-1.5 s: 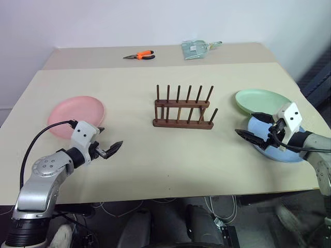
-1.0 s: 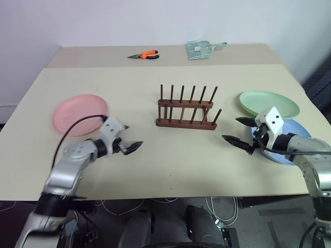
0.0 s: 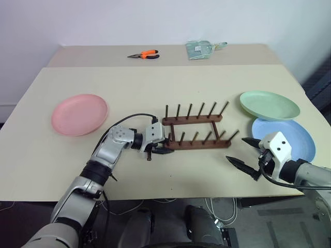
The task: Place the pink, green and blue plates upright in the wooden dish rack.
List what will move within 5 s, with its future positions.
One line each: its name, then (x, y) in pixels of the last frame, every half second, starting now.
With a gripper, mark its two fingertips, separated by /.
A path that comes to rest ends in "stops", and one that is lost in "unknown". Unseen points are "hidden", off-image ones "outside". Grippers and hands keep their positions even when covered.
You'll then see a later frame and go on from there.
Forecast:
wooden dish rack: (197, 130) (197, 122) (197, 114) stops
pink plate: (79, 115) (79, 115) (79, 115) (79, 115) (79, 115) (116, 81) (161, 64) (202, 61) (232, 64) (231, 82) (231, 92)
green plate: (268, 104) (268, 104) (268, 104) (268, 104) (268, 104) (268, 104) (268, 104) (268, 104) (268, 104) (269, 105) (277, 90)
left gripper: (174, 151)/(170, 141) (175, 145)/(169, 134) (177, 138)/(168, 128) (94, 93)/(71, 96) (72, 126)/(64, 122) (91, 86)/(89, 85) (130, 60)/(127, 59) (137, 75)/(130, 71) (173, 141)/(163, 128) (180, 145)/(170, 131) (180, 146)/(170, 132)
right gripper: (226, 157)/(241, 138) (222, 145)/(232, 134) (218, 134)/(223, 129) (199, 144)/(213, 126) (195, 142)/(209, 123) (187, 121)/(198, 93) (177, 97)/(183, 89) (201, 84)/(205, 83) (231, 72)/(236, 71) (248, 79)/(261, 74) (280, 70)/(302, 62)

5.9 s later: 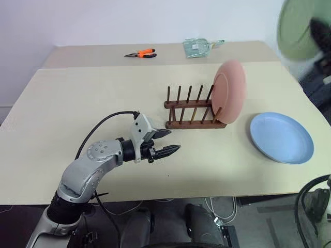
wooden dish rack: (197, 112) (197, 112) (197, 112) (197, 112) (198, 112) (199, 111) (202, 108) (204, 109) (201, 111) stops
pink plate: (229, 92) (229, 92) (229, 92) (231, 93) (232, 94) (242, 97) (251, 95) (253, 99) (249, 106) stops
green plate: (305, 24) (254, 40) (215, 66) (215, 73) (215, 84) (214, 91) (216, 89) (218, 90) (217, 95) (223, 92) (221, 82)
left gripper: (181, 146)/(172, 132) (172, 143)/(162, 129) (163, 139)/(154, 126) (165, 140)/(155, 127) (165, 140)/(155, 127) stops
right gripper: (311, 20)/(315, 19) (266, 34)/(270, 32) (216, 59)/(220, 59) (213, 66)/(217, 66) (209, 69)/(214, 68) (209, 71)/(214, 70) (213, 69)/(217, 68) (216, 68)/(221, 67) (219, 72)/(223, 71) (230, 66)/(234, 65) (232, 51)/(237, 50)

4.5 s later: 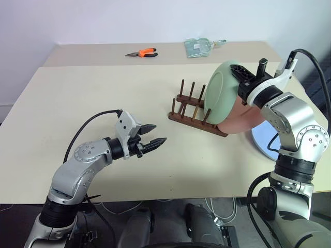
green plate: (223, 92) (221, 82) (220, 72) (217, 77) (211, 85) (211, 91) (211, 92) (212, 92) (212, 92) (210, 92) (207, 92)
blue plate: (282, 138) (282, 138) (282, 138) (282, 138) (282, 138) (282, 138) (282, 138) (288, 135) hidden (201, 33) (196, 58)
left gripper: (167, 138)/(157, 126) (167, 138)/(157, 126) (167, 138)/(157, 126) (168, 139)/(158, 127) (169, 140)/(159, 127) (172, 143)/(163, 130) (175, 144)/(166, 130) (175, 144)/(166, 130) (172, 141)/(163, 127) (164, 134)/(155, 122) (162, 135)/(152, 123)
right gripper: (230, 66)/(234, 65) (232, 51)/(237, 50) (234, 36)/(239, 36) (233, 35)/(239, 34) (228, 36)/(237, 33) outside (254, 156)/(273, 140) (263, 145)/(272, 138) outside (214, 0)/(219, 0) (206, 26)/(210, 26)

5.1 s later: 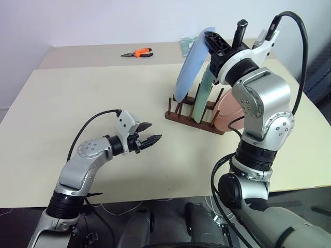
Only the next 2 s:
green plate: (206, 92) (207, 92) (208, 92) (208, 92) (214, 93)
blue plate: (194, 65) (188, 78) (184, 86) (185, 86) (190, 87)
left gripper: (162, 135)/(152, 124) (164, 137)/(154, 125) (171, 142)/(162, 128) (179, 145)/(171, 131) (174, 143)/(165, 130)
right gripper: (204, 33)/(208, 32) (200, 31)/(209, 31) (241, 46)/(252, 46) (293, 95)/(297, 92) (282, 96)/(284, 93)

